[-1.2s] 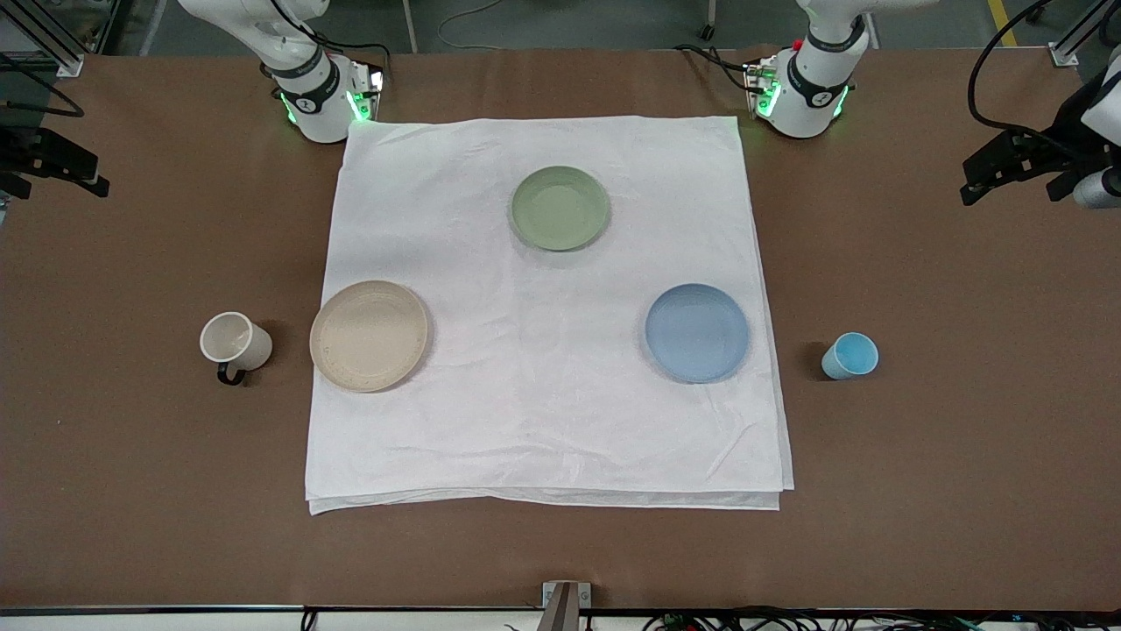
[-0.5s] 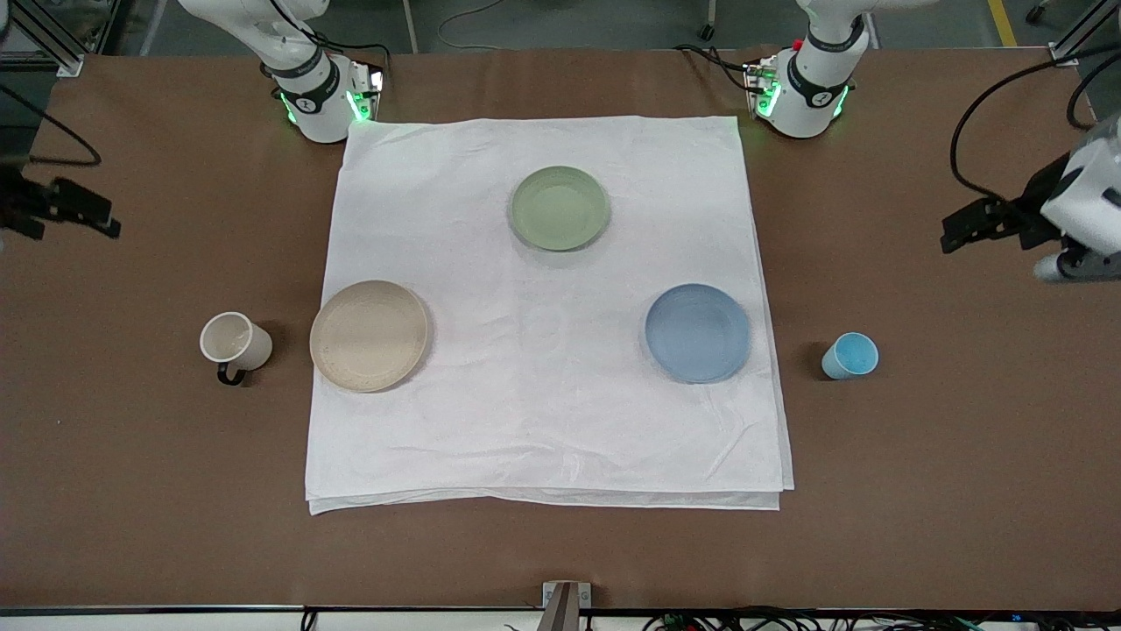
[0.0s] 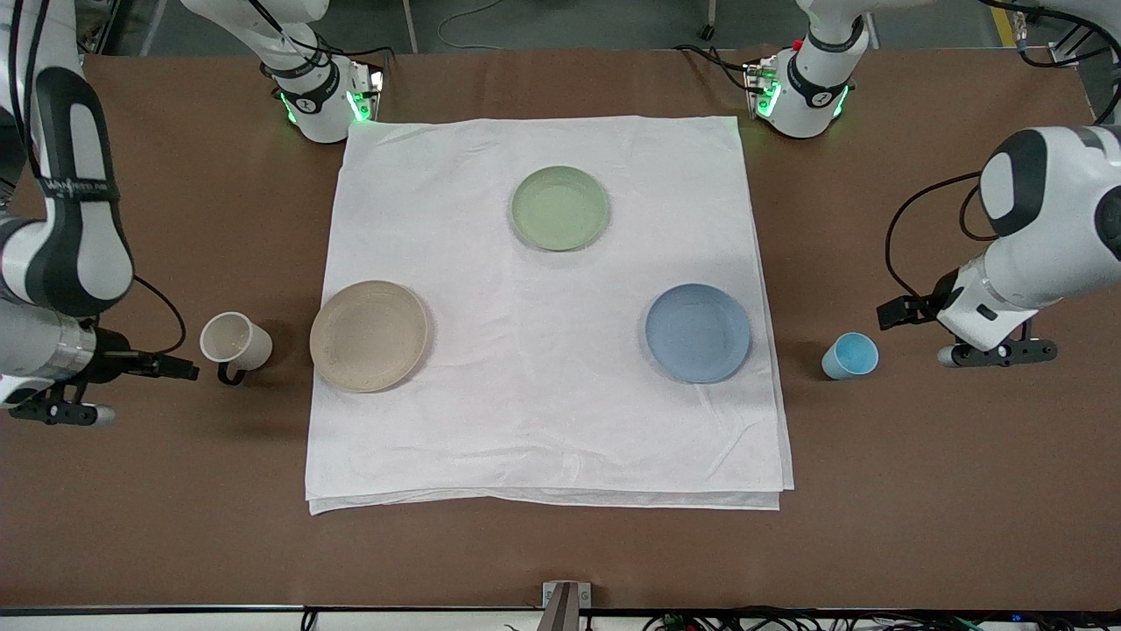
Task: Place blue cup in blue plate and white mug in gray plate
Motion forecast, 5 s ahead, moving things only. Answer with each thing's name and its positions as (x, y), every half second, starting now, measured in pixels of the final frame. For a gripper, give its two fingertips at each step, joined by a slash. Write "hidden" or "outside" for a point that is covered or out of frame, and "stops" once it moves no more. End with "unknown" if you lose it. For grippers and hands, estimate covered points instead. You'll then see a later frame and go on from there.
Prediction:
white mug with black handle: (235, 345) (235, 345) (238, 341) (287, 326) (358, 311) stops
blue cup: (849, 356) (849, 356) (848, 359) (813, 348) (756, 325) (732, 327) (712, 331) stops
robot's left gripper: (883, 324)/(940, 320) (856, 350)/(901, 345) (849, 363)/(868, 361) (847, 356)/(848, 356) (757, 324)/(759, 324) (726, 329)/(729, 329) (726, 343)/(755, 339) (887, 317)/(947, 298) (963, 239)/(1039, 231) (944, 183)/(1022, 177) (942, 177)/(1019, 176)
robot's right gripper: (140, 366)/(190, 371) (196, 380)/(236, 384) (226, 372)/(235, 373) (267, 358)/(276, 360) (350, 337)/(359, 340) (334, 340)/(362, 348) (238, 319)/(292, 327) (78, 282)/(140, 282) (54, 270)/(119, 269) (69, 265)/(140, 262) (59, 218)/(129, 217)

